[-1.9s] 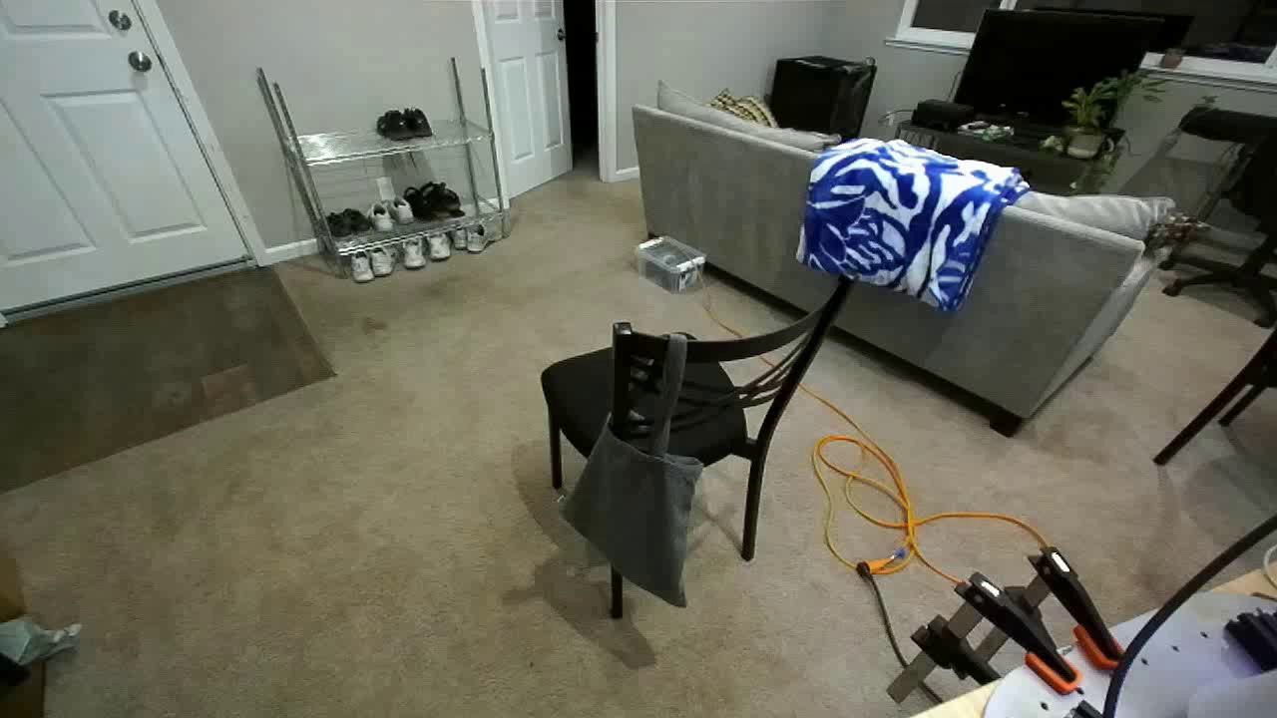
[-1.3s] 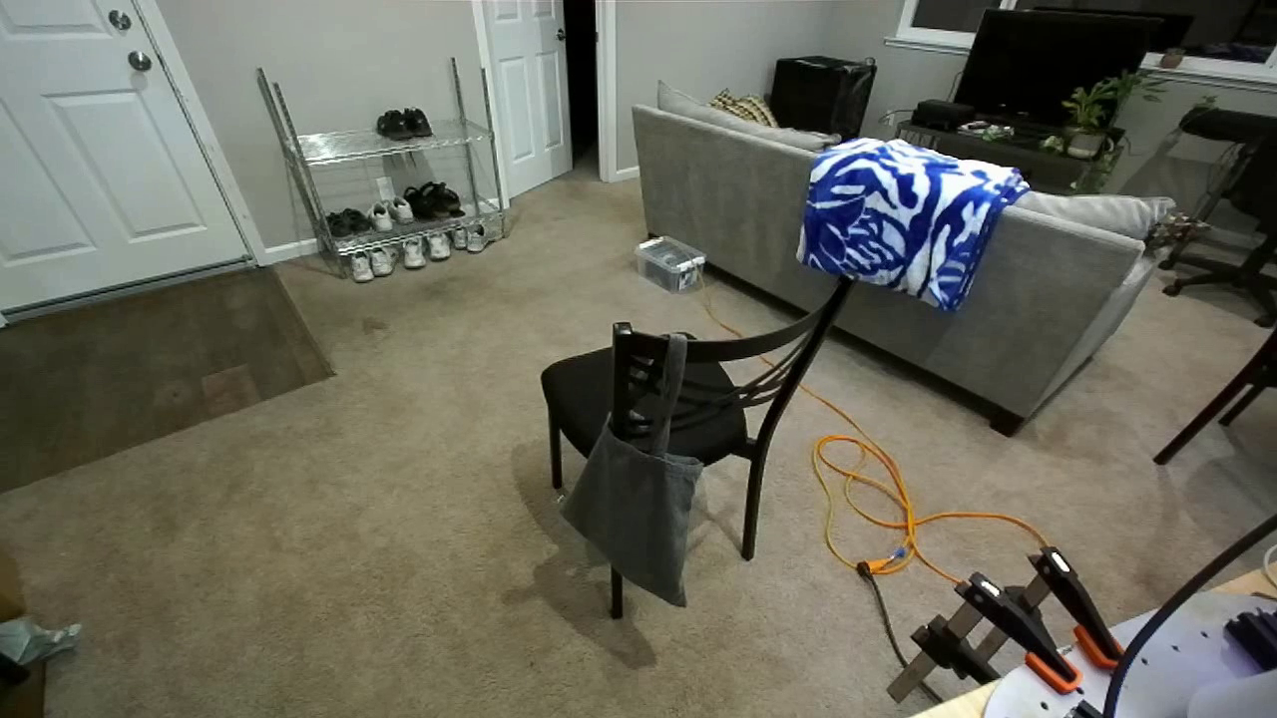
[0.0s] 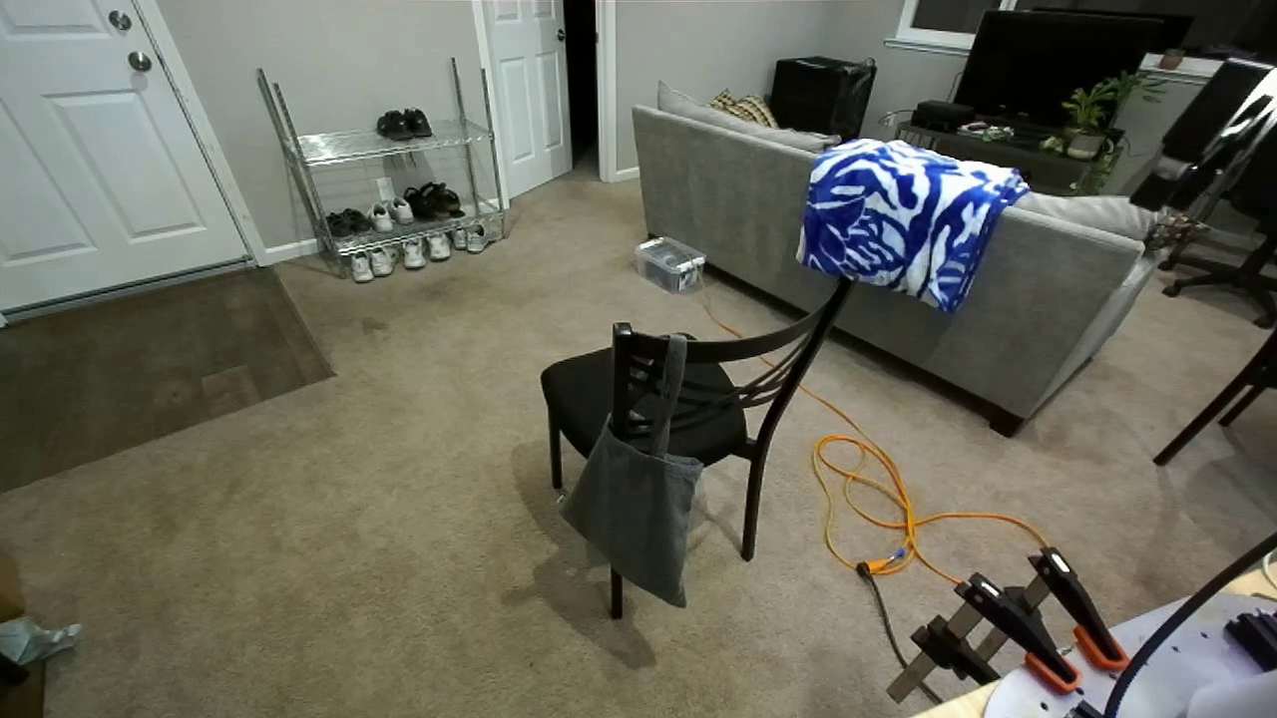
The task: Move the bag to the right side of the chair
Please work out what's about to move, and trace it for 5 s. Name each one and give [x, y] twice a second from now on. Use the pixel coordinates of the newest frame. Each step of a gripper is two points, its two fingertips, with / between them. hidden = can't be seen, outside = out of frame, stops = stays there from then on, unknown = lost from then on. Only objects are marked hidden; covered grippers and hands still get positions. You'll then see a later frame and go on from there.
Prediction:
gripper: [1175, 207]/[1146, 208] [1050, 259]/[1034, 273] [1022, 300]/[1016, 324] [995, 324]/[992, 356] [992, 326]/[989, 358] [992, 326]/[989, 358] [968, 320]/[988, 350] [893, 321]/[930, 347] [841, 312]/[892, 333] [828, 291]/[887, 306] [800, 284]/[854, 308]

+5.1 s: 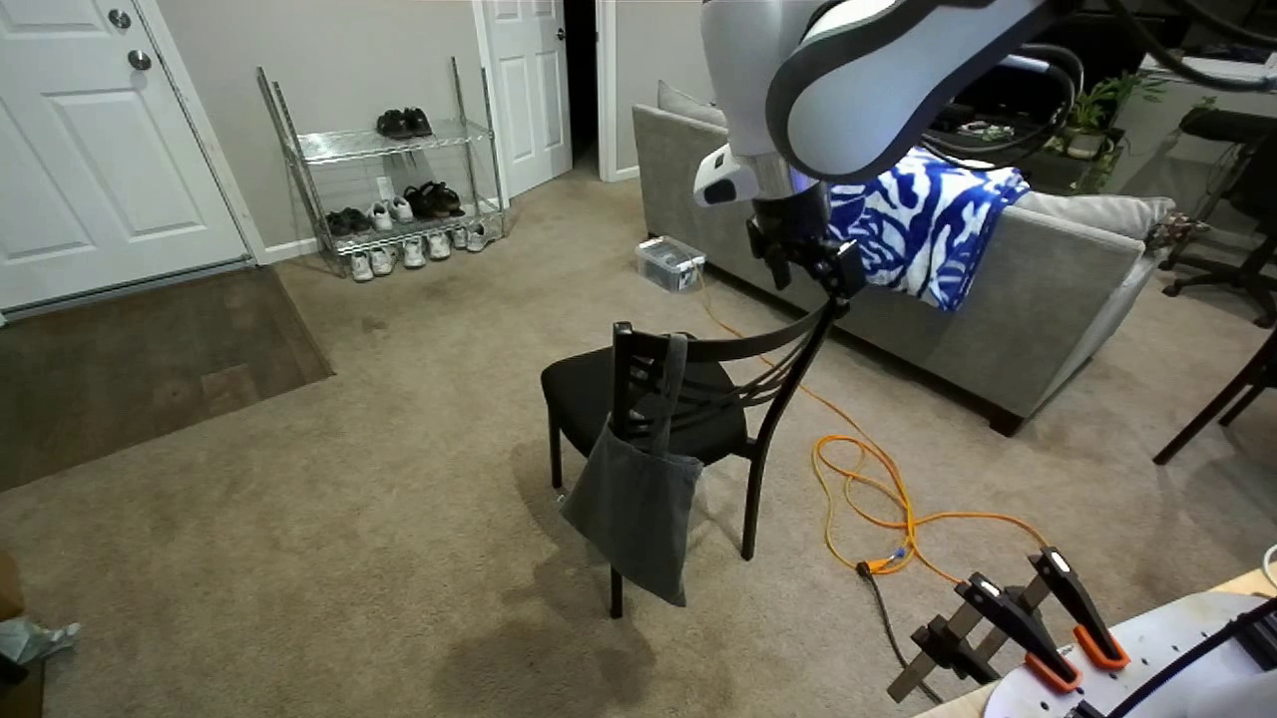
gripper: [789, 285]/[841, 312] [722, 309]/[764, 349] [697, 309]/[730, 354] [672, 317]/[701, 363] [671, 304]/[694, 349] [661, 308]/[680, 352] [660, 315]/[676, 355] [661, 330]/[669, 350] [661, 337]/[664, 343] [659, 323]/[668, 347] [664, 308]/[679, 349]

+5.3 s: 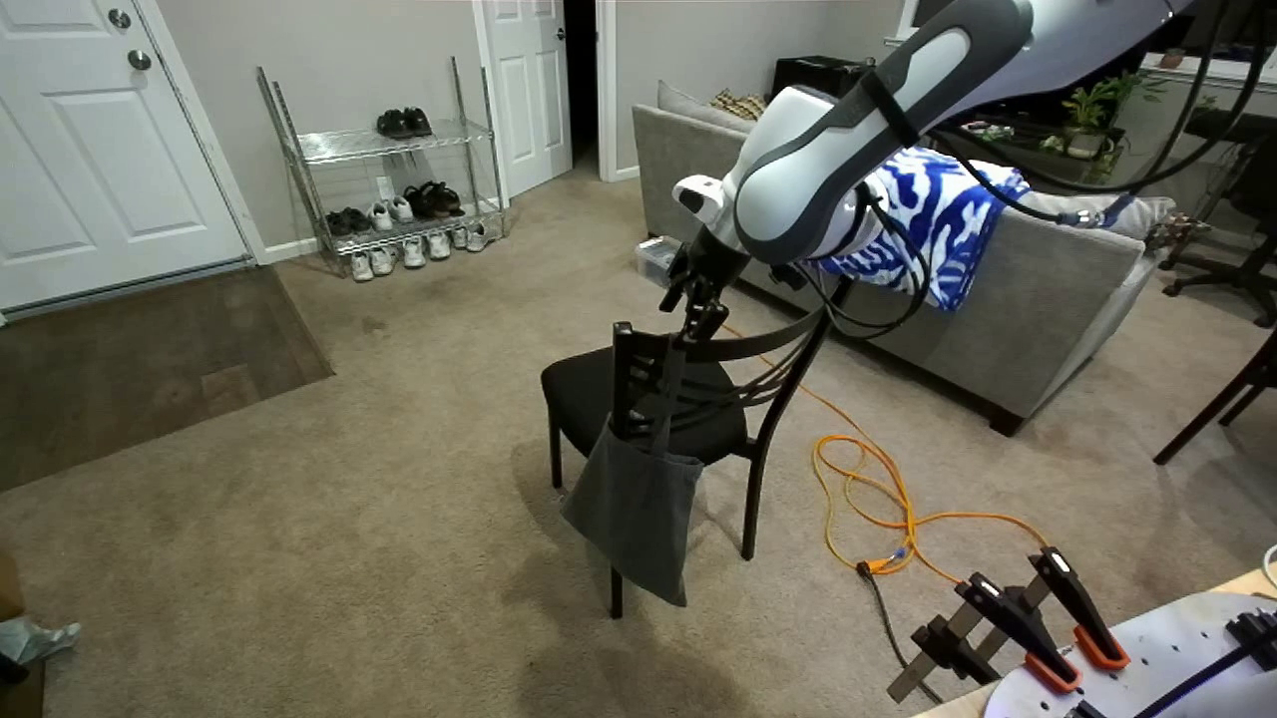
gray tote bag: [635, 497] [635, 497] [635, 493] [635, 487] [636, 481] [631, 478] [601, 498] [628, 543] [729, 564] [764, 518] [832, 525]
gripper: [665, 310]/[677, 347] [668, 327]/[673, 344] [668, 336]/[670, 342] [658, 313]/[659, 319] [659, 304]/[661, 309] [621, 287]/[623, 292] [594, 306]/[596, 311] [638, 360]/[641, 364] [733, 351]/[738, 354] [813, 322]/[819, 325] [867, 300]/[873, 302]

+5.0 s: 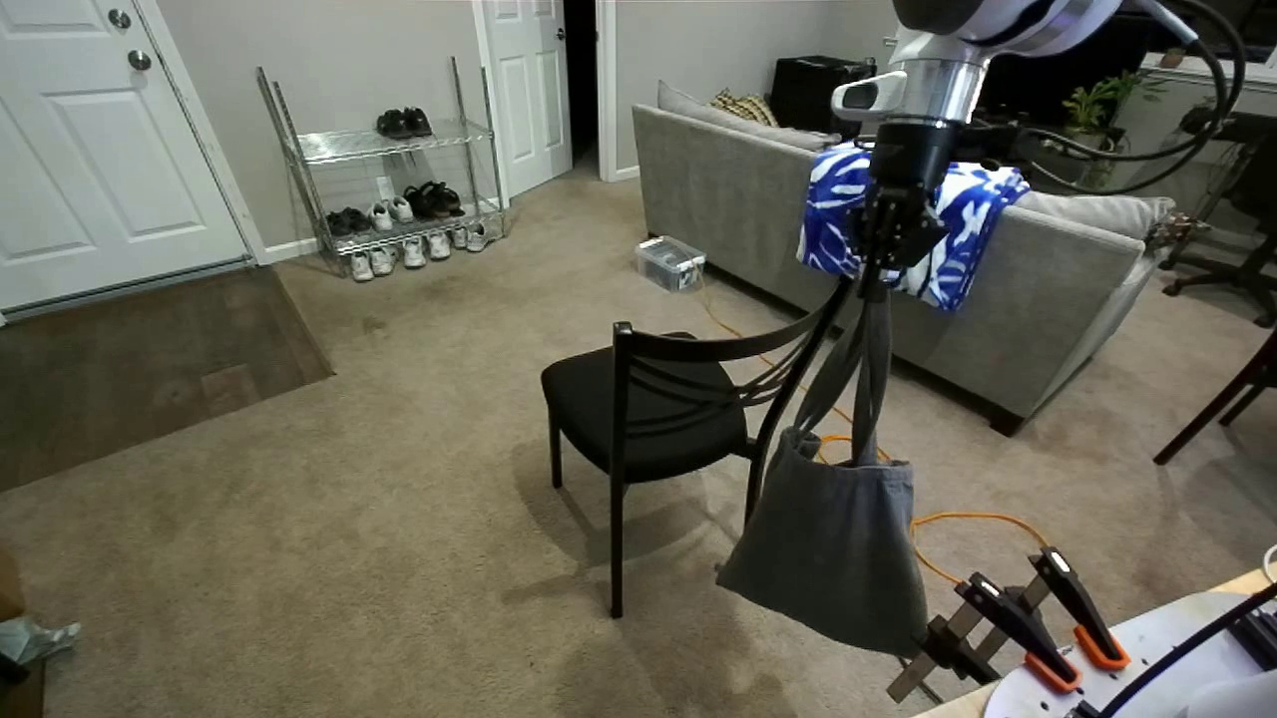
gray tote bag: [832, 525] [838, 490] [864, 467] [907, 463] [887, 447] [903, 458] [938, 456] [973, 454] [974, 444] [945, 427] [921, 414]
gripper: [867, 300]/[873, 302] [911, 281]/[916, 282] [951, 260]/[956, 261] [977, 243]/[980, 244] [974, 245]/[977, 245] [974, 245]/[977, 245] [981, 250]/[985, 250] [1036, 240]/[1040, 240] [1041, 234]/[1045, 235] [999, 237]/[1002, 239] [964, 232]/[967, 233]

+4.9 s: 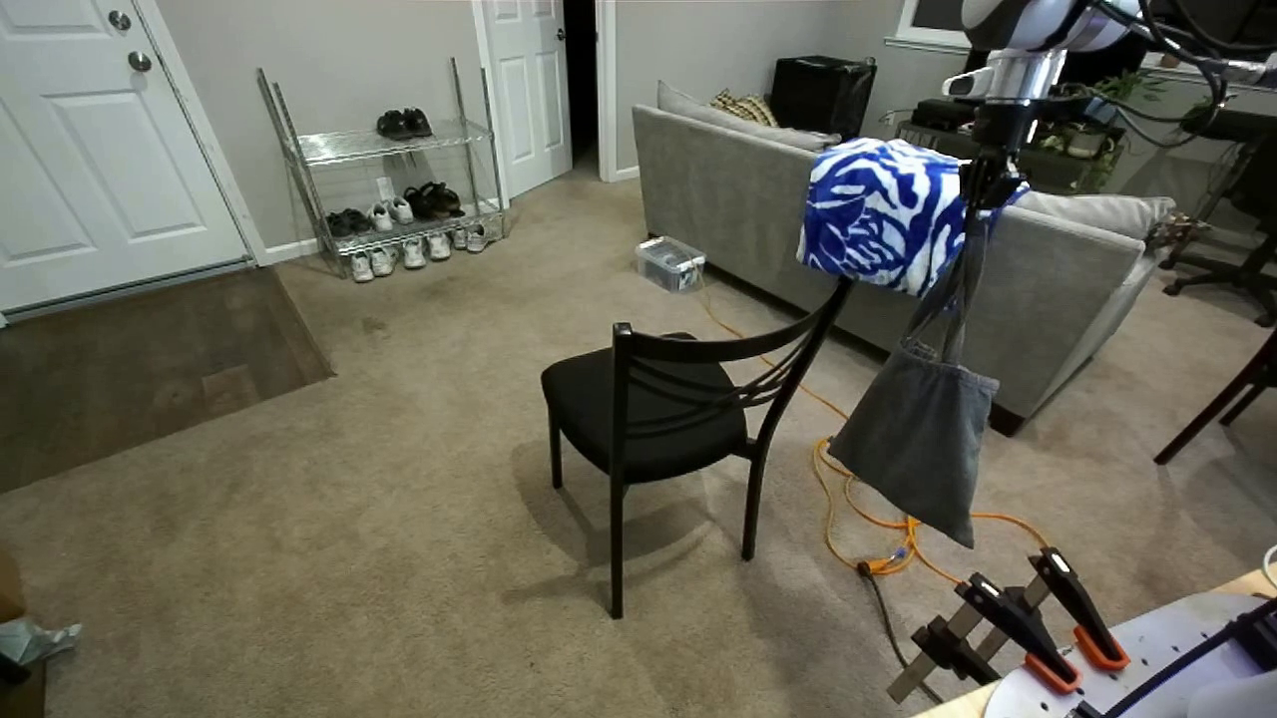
gray tote bag: [920, 413] [884, 409] [859, 400] [861, 402] [843, 404] [847, 403] [855, 414] [862, 424] [877, 415] [883, 402] [856, 431]
gripper: [970, 233]/[973, 234] [925, 229]/[928, 231] [910, 215]/[913, 216] [901, 214]/[904, 215] [881, 218]/[883, 219] [879, 214]/[881, 214] [872, 229]/[875, 228] [897, 230]/[901, 228] [941, 228]/[945, 226] stops

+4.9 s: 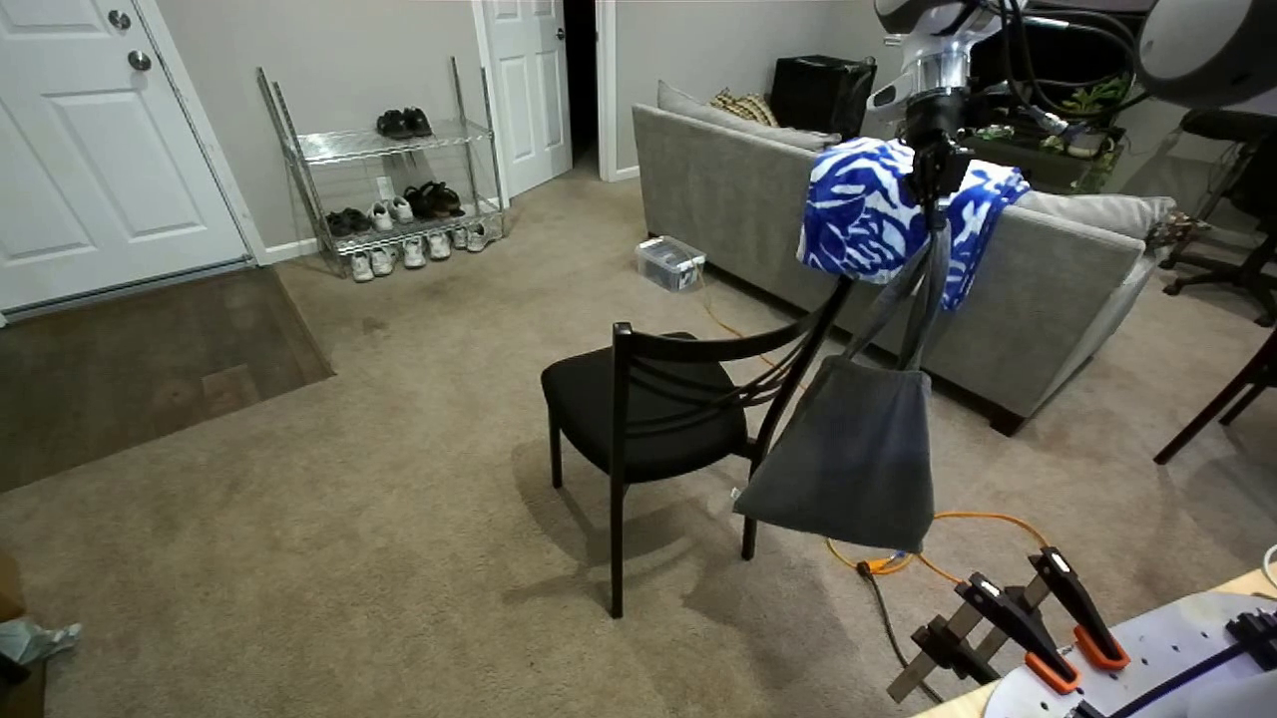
gray tote bag: [848, 437] [866, 395] [847, 392] [837, 394] [836, 387] [834, 390] [832, 399] [832, 407] [832, 407] [826, 412] [804, 417]
gripper: [934, 230]/[937, 229] [907, 224]/[911, 224] [874, 217]/[878, 217] [867, 218]/[872, 218] [859, 220]/[864, 219] [856, 224]/[861, 224] [850, 234]/[855, 233] [855, 241]/[860, 240] [866, 246]/[871, 245] [835, 259]/[840, 258] [814, 259]/[819, 259]

